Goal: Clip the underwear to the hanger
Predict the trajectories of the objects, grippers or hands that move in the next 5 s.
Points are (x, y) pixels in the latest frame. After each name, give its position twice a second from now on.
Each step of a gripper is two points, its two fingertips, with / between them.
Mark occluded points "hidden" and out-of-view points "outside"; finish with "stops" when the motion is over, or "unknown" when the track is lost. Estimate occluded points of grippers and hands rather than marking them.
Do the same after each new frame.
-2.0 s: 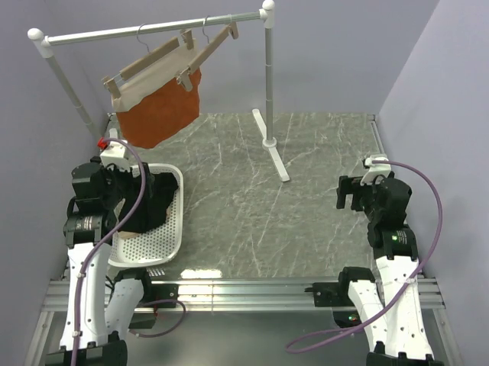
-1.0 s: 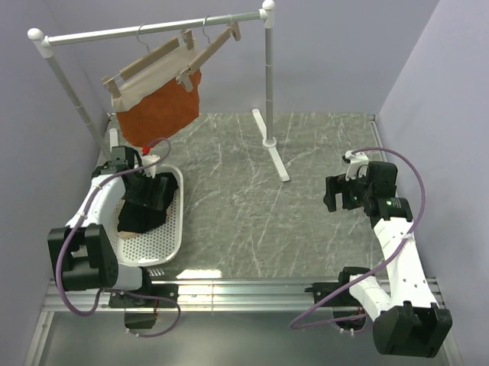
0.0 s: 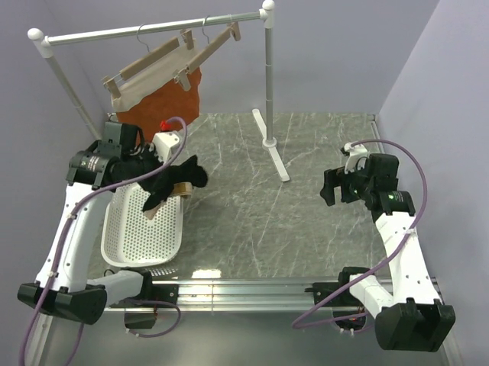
black underwear with beige waistband: (173, 184) (237, 186) (246, 202) (253, 192) (249, 192) (250, 188) (249, 190) (238, 193) (278, 201) (278, 204) (279, 205)
robot's left gripper: (169, 182)/(169, 182) (229, 185)/(229, 185) (248, 197)/(248, 197) (251, 188)/(251, 188) (249, 186)/(249, 186) (249, 183)/(249, 183) (235, 192)/(237, 207) (222, 185)/(224, 214) (209, 204)/(214, 233) (249, 193)/(247, 213) (270, 195)/(268, 213)
robot's right gripper: (321, 193)/(345, 186) (316, 193)/(338, 183) (312, 206)/(329, 197) (285, 209)/(296, 202) (267, 201)/(274, 194) (269, 189)/(269, 189) (271, 176)/(271, 176) (269, 183)/(269, 183) (282, 173)/(282, 173) (275, 188)/(275, 188) (276, 201)/(276, 201)

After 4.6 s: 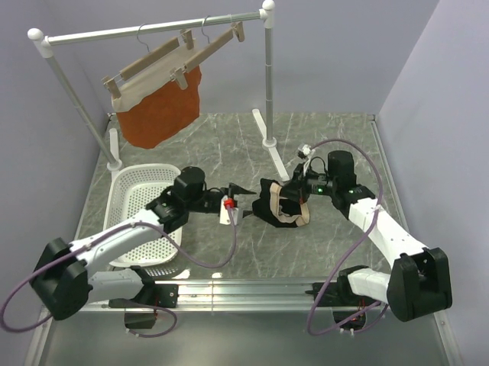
black underwear with beige waistband: (279, 205) (279, 205) (280, 206) (278, 204) (266, 201) (248, 206) (240, 217) (238, 230) (238, 230) (236, 228) (235, 227)
robot's left gripper: (255, 193)/(254, 211) (272, 196)/(269, 213) (274, 200)/(273, 205) (272, 201)/(272, 201) (252, 170)/(252, 170) (226, 173)/(226, 173) (221, 205)/(221, 205) (220, 207)/(220, 207) (221, 205)/(221, 205) (219, 200)/(219, 200) (217, 199)/(217, 199)
robot's right gripper: (277, 192)/(277, 192) (275, 201)/(275, 201) (274, 203)/(274, 203) (274, 205)/(279, 198) (300, 188)/(308, 182) (299, 204)/(305, 199) (296, 198)/(301, 186) (280, 234)/(280, 215) (270, 244)/(270, 226) (268, 251)/(268, 233) (267, 248)/(268, 233)

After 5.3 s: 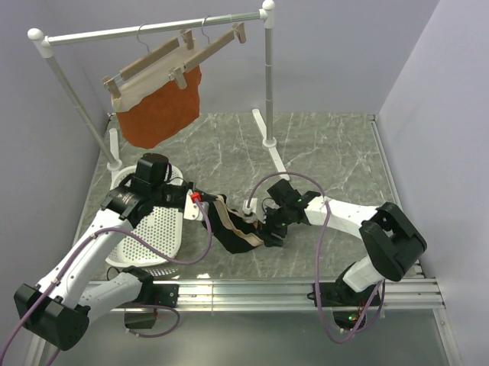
black underwear with beige waistband: (233, 226) (229, 226) (232, 220) (235, 182) (250, 190) (251, 226) (252, 235) (246, 218) stops
robot's left gripper: (217, 198)/(217, 198) (214, 197)/(214, 197) (209, 194)/(209, 194) (220, 159)/(220, 159) (207, 163)/(207, 163) (207, 211)/(207, 211) (214, 201)/(214, 201) (203, 194)/(206, 195) (208, 186)/(219, 199) (210, 203)/(219, 216) (235, 206)/(239, 222)
robot's right gripper: (266, 245)/(268, 229) (262, 243)/(263, 227) (265, 237)/(265, 237) (279, 170)/(279, 170) (316, 180)/(316, 180) (318, 214)/(318, 214) (308, 220)/(308, 220) (288, 200)/(295, 184) (285, 211)/(290, 199) (286, 218)/(299, 212) (284, 221)/(295, 223)

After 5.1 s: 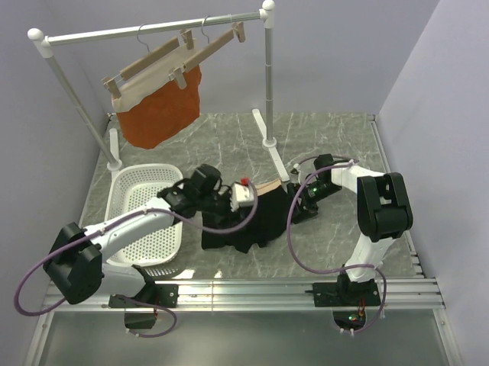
black underwear with beige waistband: (246, 217) (246, 217) (246, 217) (246, 217) (244, 217) (258, 220) (258, 220) (258, 220) (258, 220) (257, 211) (262, 237)
robot's left gripper: (242, 209)/(245, 227) (257, 217)/(256, 231) (244, 209)/(245, 225) (228, 205)/(232, 217) (227, 204)/(231, 209) (223, 202)/(227, 207) (212, 190)/(221, 199) (205, 202)/(216, 207) (214, 203)/(215, 204) (210, 191)/(210, 191) (203, 223)/(203, 223)
robot's right gripper: (283, 220)/(293, 222) (284, 215)/(284, 215) (284, 219)/(298, 223) (283, 217)/(288, 218) (268, 208)/(268, 208) (299, 221)/(311, 220) (289, 182)/(304, 178) (283, 189)/(296, 186) (286, 189)/(286, 189) (300, 186)/(300, 186) (315, 212)/(315, 212)

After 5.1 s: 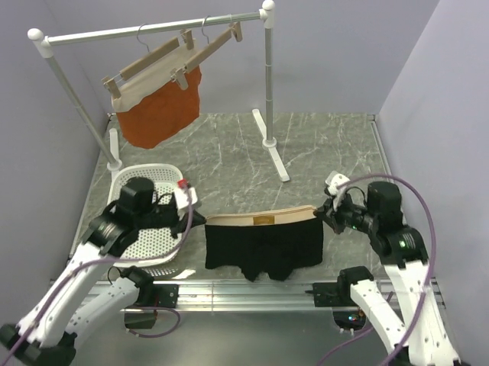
black underwear with beige waistband: (264, 242) (263, 245) (256, 236) (254, 237) (253, 238) (251, 240) (248, 242) stops
robot's left gripper: (206, 220)/(206, 220) (216, 219)/(216, 219) (206, 217)/(206, 217) (197, 202)/(208, 214) (214, 229)/(216, 246) (215, 234)/(213, 249) (214, 226)/(214, 246) (197, 114)/(219, 132) (174, 64)/(203, 77) (163, 65)/(191, 73) (185, 71)/(198, 74)
robot's right gripper: (314, 211)/(314, 211) (305, 210)/(305, 210) (297, 210)/(312, 201) (281, 210)/(290, 198) (284, 234)/(290, 221) (284, 238)/(288, 224) (280, 243)/(286, 223) (277, 174)/(297, 156) (279, 174)/(300, 160) (276, 183)/(295, 170) (276, 185)/(295, 172)

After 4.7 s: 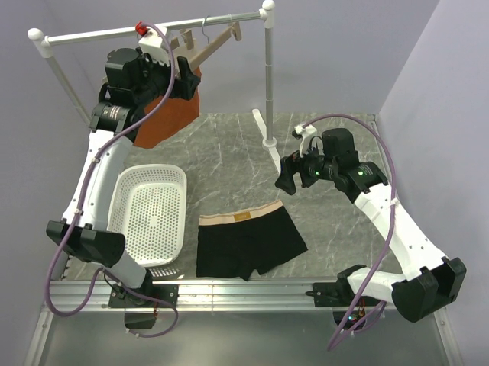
beige clip hanger: (207, 53) (209, 52) (204, 44) (205, 48) (208, 85) (216, 123) (223, 149) (233, 152) (241, 155) (244, 158) (245, 161)
robot's left gripper: (174, 71)/(198, 78) (190, 70)/(195, 72) (187, 64)/(191, 66) (184, 72)/(188, 73) (184, 93)/(188, 96) (194, 143)/(197, 145) (204, 159)/(206, 161) (213, 161)/(215, 162) (216, 163)/(218, 165) (210, 161)/(217, 165) (206, 157)/(213, 163)
robot's right gripper: (276, 183)/(295, 170) (277, 186)/(295, 172) (276, 187)/(295, 174) (276, 188)/(294, 174) (276, 188)/(294, 174) (269, 176)/(284, 159) (239, 148)/(253, 133) (230, 139)/(242, 128) (235, 135)/(235, 135) (235, 135)/(235, 135) (236, 142)/(236, 142)

